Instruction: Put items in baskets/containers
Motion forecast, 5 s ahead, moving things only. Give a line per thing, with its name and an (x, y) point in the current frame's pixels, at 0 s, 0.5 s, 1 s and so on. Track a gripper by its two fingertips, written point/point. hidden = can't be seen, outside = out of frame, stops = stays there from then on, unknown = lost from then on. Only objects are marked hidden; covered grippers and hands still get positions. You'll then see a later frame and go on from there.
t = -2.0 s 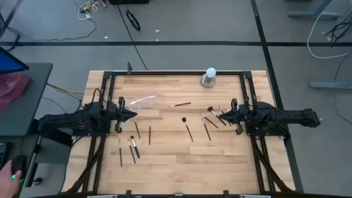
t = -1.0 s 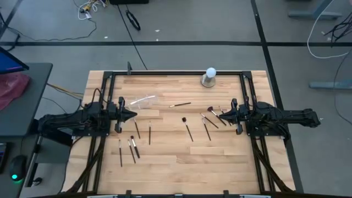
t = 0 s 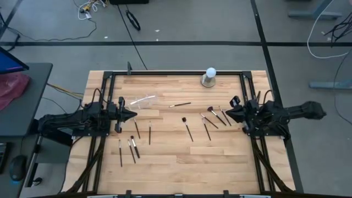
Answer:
makeup brush with small round dark head: (188, 129) (188, 129) (188, 129) (188, 129) (188, 129) (184, 131) (178, 129) (179, 137) (181, 141) (180, 141) (168, 121)
robot's left gripper: (137, 114)/(137, 115) (137, 114)/(137, 115) (137, 114)/(137, 115) (137, 114)/(137, 115) (137, 114)/(137, 115) (137, 120)/(137, 120) (144, 128)/(143, 130) (175, 129)/(172, 140) (175, 134)/(171, 143) (173, 142)/(173, 142) (166, 117)/(166, 118)
robot's right gripper: (225, 113)/(224, 112) (199, 115)/(200, 113) (184, 126)/(187, 120) (186, 125)/(189, 122) (190, 126)/(190, 125) (179, 128)/(179, 128) (174, 126)/(174, 126) (174, 135)/(174, 135) (175, 139)/(175, 139) (175, 141)/(175, 140) (180, 132)/(180, 127)

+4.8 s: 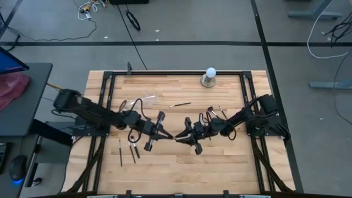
makeup brush with small round dark head: (179, 139) (152, 93) (150, 93) (151, 94) (150, 92) (151, 93) stops
thin black makeup brush: (206, 129) (206, 129) (206, 129) (206, 129) (206, 129) (206, 129) (206, 129) (206, 129) (206, 129) (203, 132) (196, 140)
robot's left gripper: (172, 137)/(172, 138) (153, 89)/(153, 90) (153, 87)/(153, 88) (153, 87)/(153, 88) (150, 82)/(153, 86) (151, 82)/(155, 87) (159, 107)/(161, 114) (167, 130)/(167, 137) (168, 134)/(168, 141) (169, 135)/(169, 141) (173, 141)/(172, 148)
robot's right gripper: (176, 140)/(175, 136) (180, 131)/(180, 127) (180, 131)/(180, 127) (180, 131)/(180, 127) (180, 131)/(180, 127) (180, 134)/(180, 131) (192, 130)/(194, 125) (201, 129)/(205, 124) (204, 127)/(207, 124) (199, 130)/(199, 130) (183, 145)/(183, 144)

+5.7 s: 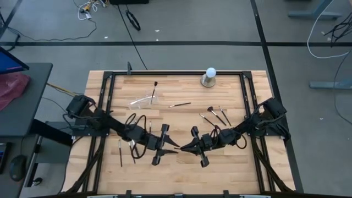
thin black makeup brush: (187, 150) (176, 138) (147, 106) (140, 97) stops
thin black makeup brush: (209, 121) (209, 121) (209, 121) (209, 121) (209, 121) (209, 121) (209, 121) (209, 121) (209, 121) (205, 129) (192, 136)
robot's left gripper: (180, 147)/(179, 152) (174, 139)/(174, 140) (146, 97)/(146, 97) (143, 92)/(144, 93) (141, 94)/(141, 95) (139, 91)/(142, 94) (141, 85)/(145, 90) (159, 114)/(158, 121) (160, 125)/(159, 133) (163, 128)/(162, 135) (173, 133)/(171, 140)
robot's right gripper: (181, 150)/(181, 149) (183, 140)/(183, 135) (186, 137)/(186, 132) (186, 137)/(186, 133) (186, 137)/(186, 133) (186, 137)/(186, 133) (195, 128)/(196, 125) (205, 121)/(209, 116) (205, 120)/(206, 119) (195, 126)/(195, 126) (182, 135)/(182, 135)

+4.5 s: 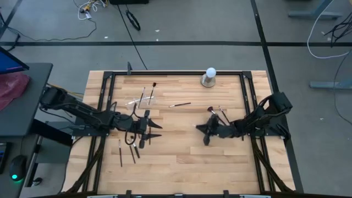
thin black makeup brush: (205, 129) (192, 136) (186, 139) (185, 140) (177, 141) (145, 108) (130, 97) stops
robot's left gripper: (163, 128)/(162, 135) (173, 133)/(171, 140) (177, 135)/(175, 143) (177, 139)/(176, 141) (175, 138)/(175, 139) (144, 104)/(145, 105) (131, 91)/(131, 91) (133, 94)/(133, 95) (131, 96)/(132, 96) (129, 93)/(132, 95) (129, 94)/(132, 97)
robot's right gripper: (195, 126)/(195, 126) (182, 135)/(182, 135) (179, 140)/(178, 140) (179, 140)/(178, 140) (181, 136)/(181, 131) (183, 136)/(184, 129) (182, 138)/(182, 131) stops

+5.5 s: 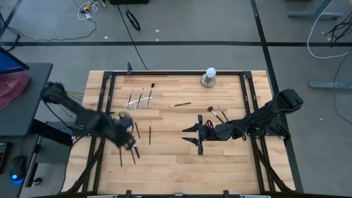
thick makeup brush with silver ferrule: (135, 147) (135, 147) hidden hidden hidden hidden (131, 101) (142, 108) (147, 102) (147, 94) (148, 94)
robot's left gripper: (131, 137)/(132, 138) (131, 148)/(135, 151) (133, 143)/(139, 145) (131, 142)/(137, 144) (136, 142)/(138, 142) (139, 138)/(140, 139) (138, 104)/(139, 105) (140, 102)/(142, 102) (154, 93)/(155, 95) (150, 89)/(151, 90) (151, 90)/(152, 91)

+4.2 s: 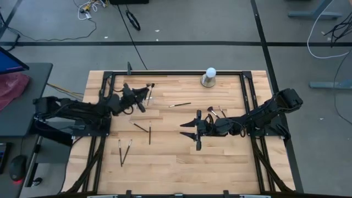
slim makeup brush with silver ferrule: (127, 152) (127, 152) (127, 152) (127, 152) (127, 152) hidden hidden (130, 151) (133, 152) (138, 156) (140, 157)
robot's left gripper: (148, 89)/(149, 90) (151, 90)/(151, 91) (151, 91)/(152, 92) (150, 90)/(153, 93) (159, 113)/(160, 117) (136, 146)/(138, 149) (127, 146)/(131, 150) (131, 147)/(132, 148) (136, 149)/(136, 149) (142, 148)/(142, 148) (143, 151)/(146, 157)

